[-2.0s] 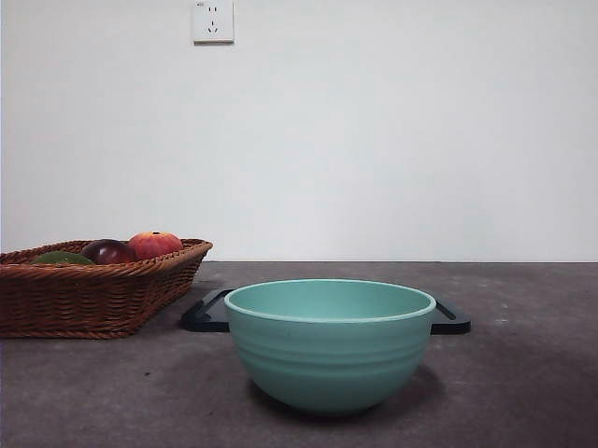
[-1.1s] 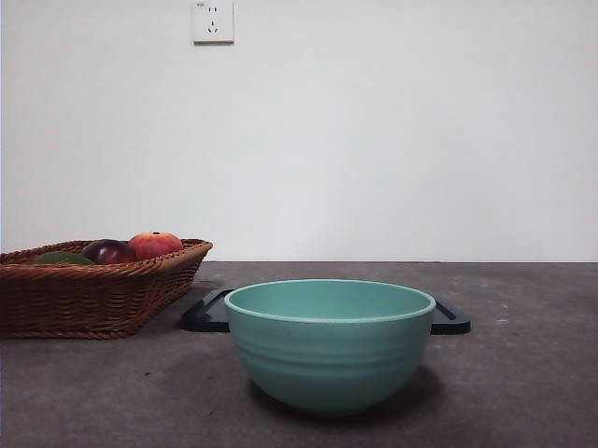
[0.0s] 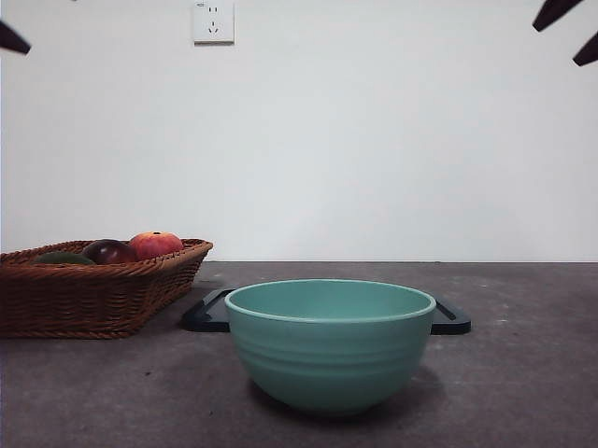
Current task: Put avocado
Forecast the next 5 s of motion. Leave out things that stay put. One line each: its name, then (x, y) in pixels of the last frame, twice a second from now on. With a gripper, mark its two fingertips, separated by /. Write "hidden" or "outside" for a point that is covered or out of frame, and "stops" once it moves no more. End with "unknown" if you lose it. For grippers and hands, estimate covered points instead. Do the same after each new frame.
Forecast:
green avocado: (64, 275) (64, 275) (64, 275) (64, 275) (67, 269) (90, 198) (181, 82) (275, 128) (320, 257) (339, 313) (361, 335)
teal bowl: (330, 345) (330, 345) (330, 345) (330, 345) (330, 345) (330, 345) (330, 345) (330, 345) (330, 345) (330, 345) (349, 346)
left gripper: (29, 49)/(74, 0) (16, 65)/(91, 1) (1, 112)/(85, 75) (16, 256)/(118, 224) (29, 289)/(119, 269) (69, 218)/(126, 202) (163, 114)/(231, 84) (257, 163)/(332, 135) (298, 284)/(375, 278) (315, 335)/(394, 334) (308, 264)/(436, 231)
right gripper: (535, 28)/(577, 63) (515, 11)/(591, 76) outside outside outside outside outside outside outside outside outside

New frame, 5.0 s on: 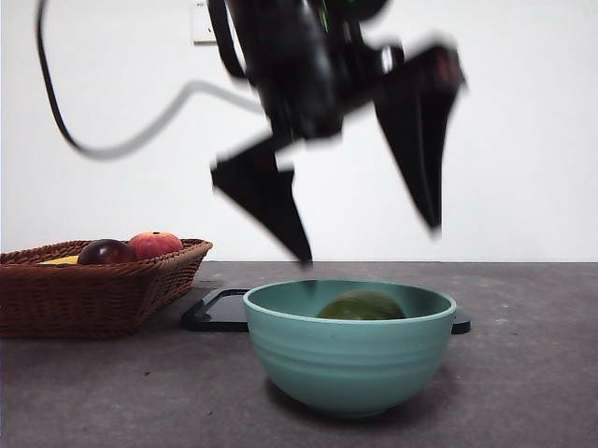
green avocado: (361, 335) (358, 337) (358, 337) (358, 337) (356, 337) (344, 335) (338, 314) (313, 257) (310, 275) stops
teal bowl: (349, 346) (349, 346) (349, 346) (349, 346) (349, 346) (351, 347) (344, 325) (312, 262) (310, 280) stops
right gripper: outside outside outside outside (409, 258)/(518, 281) (395, 329)/(485, 337) (407, 309)/(415, 312) (361, 251)/(366, 252) (339, 264)/(392, 275) (388, 74)/(472, 72) outside

